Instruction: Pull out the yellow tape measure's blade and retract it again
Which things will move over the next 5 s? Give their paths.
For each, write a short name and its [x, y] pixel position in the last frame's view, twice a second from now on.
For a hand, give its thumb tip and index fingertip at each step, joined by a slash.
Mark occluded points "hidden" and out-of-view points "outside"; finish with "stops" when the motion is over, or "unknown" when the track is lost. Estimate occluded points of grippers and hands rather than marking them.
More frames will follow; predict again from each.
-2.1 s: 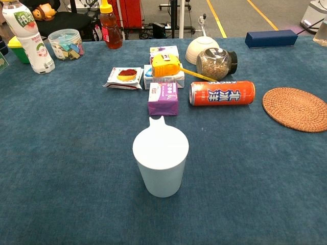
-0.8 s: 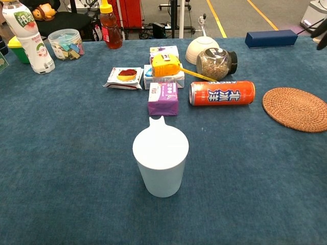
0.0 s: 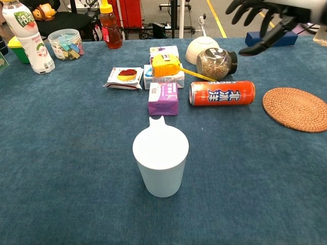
yellow tape measure: [166, 65] [166, 65] [166, 65] [166, 65] [166, 65] [166, 65] [166, 65] [166, 65] [165, 64] [162, 60] [165, 53]
right robot hand: [240, 53]/[227, 13] [201, 54]/[189, 16] [177, 63]/[165, 30] [167, 70]/[154, 37] [163, 72]/[151, 42] [164, 75]/[153, 51] [166, 72]/[157, 53] [166, 74]/[159, 54] [165, 72]/[159, 53] [161, 69]/[158, 49] [163, 63]/[161, 41]

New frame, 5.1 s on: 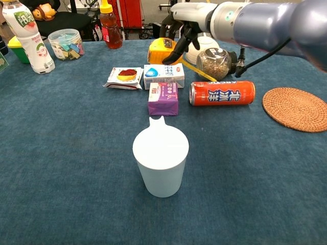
yellow tape measure: [165, 52] [180, 44] [181, 45] [172, 51] [169, 53] [166, 54] [164, 54] [164, 54] [163, 54] [160, 55] [158, 56]
left robot hand: outside outside [40, 47]/[33, 31] [65, 21]/[50, 18] [86, 37]/[75, 33] [101, 52]/[93, 42] [116, 57]/[107, 46] [128, 58]/[118, 45] [136, 59]/[126, 45] [142, 60]/[132, 46] [145, 61]/[134, 46]
right robot hand: [163, 62]/[162, 40] [178, 56]/[177, 31] [179, 57]/[178, 32] [170, 63]/[171, 38] [166, 64]/[168, 40] [163, 65]/[165, 40] [161, 65]/[164, 41] [160, 64]/[165, 40] [159, 64]/[163, 40] [156, 66]/[160, 41] [153, 67]/[158, 42]

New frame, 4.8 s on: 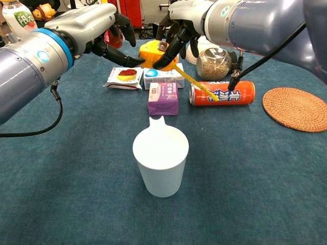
yellow tape measure: [158, 56] [157, 56] [158, 55] [160, 53] [162, 52] [163, 52] [163, 52] [164, 52] [168, 53] [172, 56] [179, 58]
left robot hand: [145, 60]/[134, 45] [146, 61]/[135, 46] [147, 59]/[136, 46] [141, 55]/[132, 44] [134, 50]/[128, 43] [129, 49]/[128, 42] [131, 47]/[129, 41] [125, 47]/[123, 41] [107, 51]/[107, 43] [86, 46]/[88, 38] [50, 43]/[51, 34]
right robot hand: [154, 66]/[158, 42] [152, 67]/[157, 42] [153, 65]/[158, 41] [155, 64]/[160, 40] [158, 63]/[163, 39] [159, 62]/[164, 38] [159, 62]/[164, 38] [161, 62]/[165, 38] [165, 64]/[168, 40] [168, 68]/[170, 43] [175, 69]/[175, 44]

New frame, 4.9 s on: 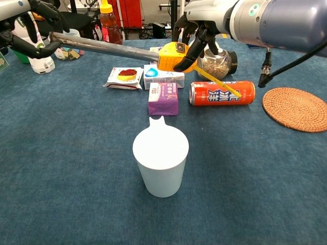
yellow tape measure: [177, 58] [183, 59] [191, 60] [197, 58] [198, 58] [193, 59] [185, 60] [176, 62] [169, 58] [178, 54] [212, 54]
left robot hand: [58, 43]/[58, 35] [21, 40]/[22, 31] outside outside outside outside [32, 32]/[40, 22] [82, 42]/[88, 34] [121, 53]/[123, 44] [109, 53]/[119, 16] [46, 38]/[37, 18]
right robot hand: [174, 69]/[174, 44] [180, 71]/[179, 45] [188, 72]/[186, 46] [194, 70]/[193, 45] [196, 70]/[194, 45] [191, 71]/[189, 46] [182, 72]/[182, 46] [173, 74]/[173, 48] [166, 70]/[166, 44] [176, 65]/[175, 40] [209, 65]/[208, 41]

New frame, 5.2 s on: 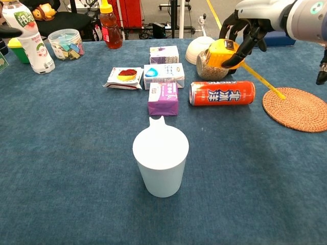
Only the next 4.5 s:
yellow tape measure: [225, 54] [213, 66] [195, 76] [185, 81] [181, 83] stops
right robot hand: [222, 65]/[222, 41] [211, 77]/[209, 53] [193, 87]/[190, 64] [186, 89]/[180, 66] [192, 76]/[187, 53] [206, 53]/[205, 32] [274, 41]/[288, 28] outside outside outside

